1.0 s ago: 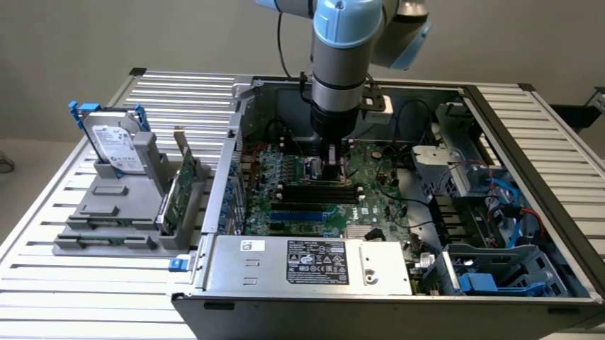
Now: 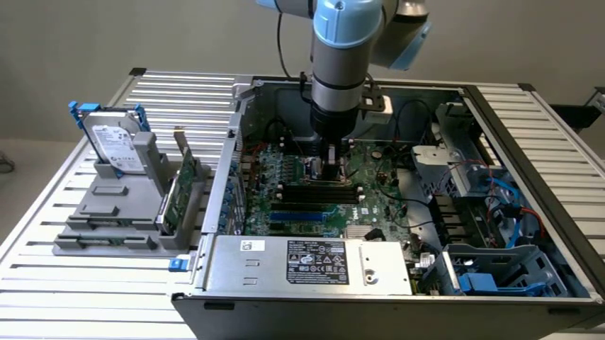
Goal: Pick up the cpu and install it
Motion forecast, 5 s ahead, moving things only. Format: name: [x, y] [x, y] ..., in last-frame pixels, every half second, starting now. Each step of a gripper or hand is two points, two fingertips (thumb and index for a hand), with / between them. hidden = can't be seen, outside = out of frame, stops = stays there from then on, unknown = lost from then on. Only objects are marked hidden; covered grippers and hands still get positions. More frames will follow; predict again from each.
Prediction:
human hand: outside outside outside outside outside [449, 26]/[444, 36] [511, 27]/[506, 38] outside outside outside outside

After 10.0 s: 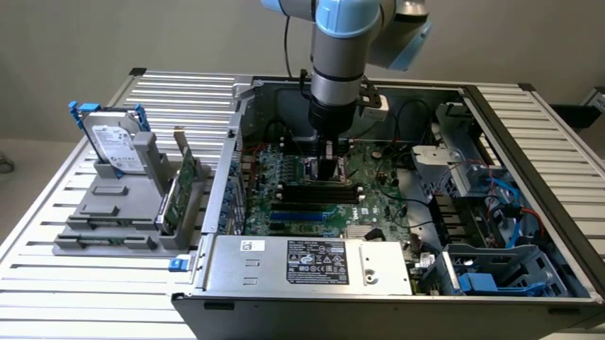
gripper: [323, 179]/[322, 160] [323, 179]/[322, 160] [323, 175]/[323, 156] [324, 169]/[324, 149] [325, 165]/[324, 143] [326, 165]/[325, 137] [327, 163]/[326, 136] [330, 157]/[329, 137] [334, 151]/[333, 138] [342, 146]/[341, 141] [349, 142]/[349, 141]

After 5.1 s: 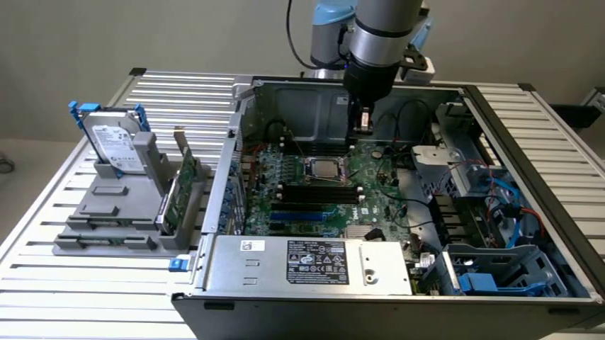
gripper: [351, 141]/[351, 141] [357, 141]/[357, 140] [366, 142]/[366, 142] [375, 145]/[375, 144] [379, 146]/[379, 146] [382, 147]/[382, 147] [381, 151]/[381, 150] [380, 154]/[380, 154] [380, 155]/[380, 154] stops

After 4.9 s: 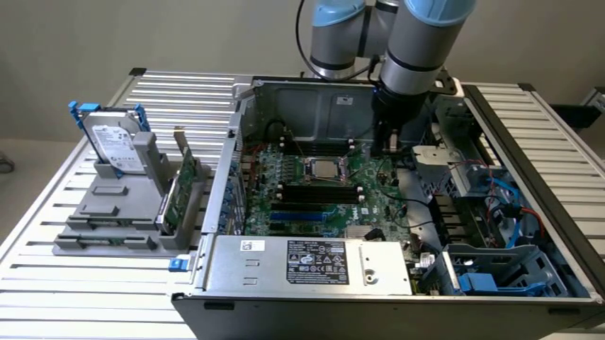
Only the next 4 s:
gripper: [376, 153]/[376, 153] [373, 152]/[373, 152] [370, 152]/[370, 151] [368, 150]/[368, 150] [365, 149]/[365, 149] [362, 149]/[362, 149] [359, 149]/[359, 148] stops

